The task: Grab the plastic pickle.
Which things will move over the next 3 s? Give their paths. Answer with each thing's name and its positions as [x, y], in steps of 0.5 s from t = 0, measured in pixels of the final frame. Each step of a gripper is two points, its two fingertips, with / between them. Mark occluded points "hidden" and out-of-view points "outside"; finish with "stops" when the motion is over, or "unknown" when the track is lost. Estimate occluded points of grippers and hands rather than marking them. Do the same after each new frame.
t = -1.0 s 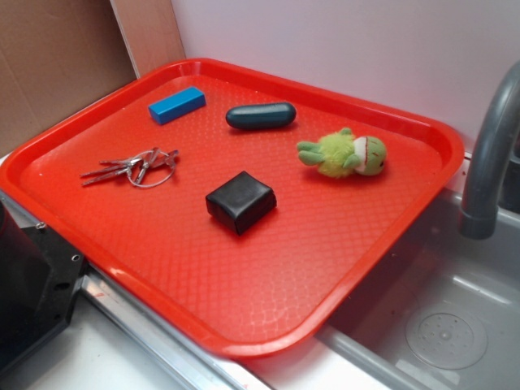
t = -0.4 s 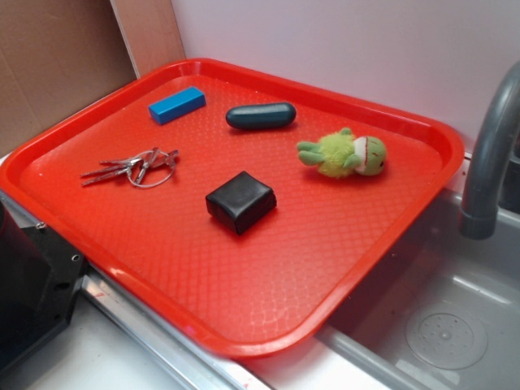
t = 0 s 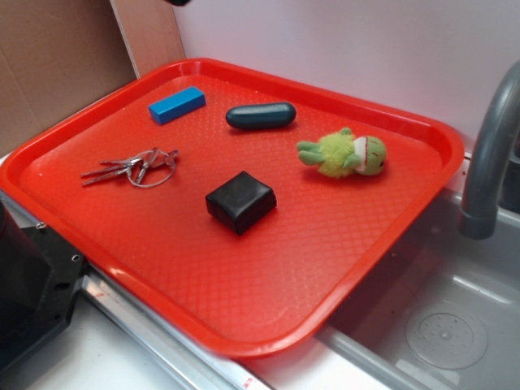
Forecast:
robot's right gripper: outside/[174, 3] [207, 24]/[208, 49] [237, 22]/[246, 47] [246, 80]/[254, 109] [231, 102]/[239, 130] [238, 101]/[248, 126] [237, 125]/[244, 151]

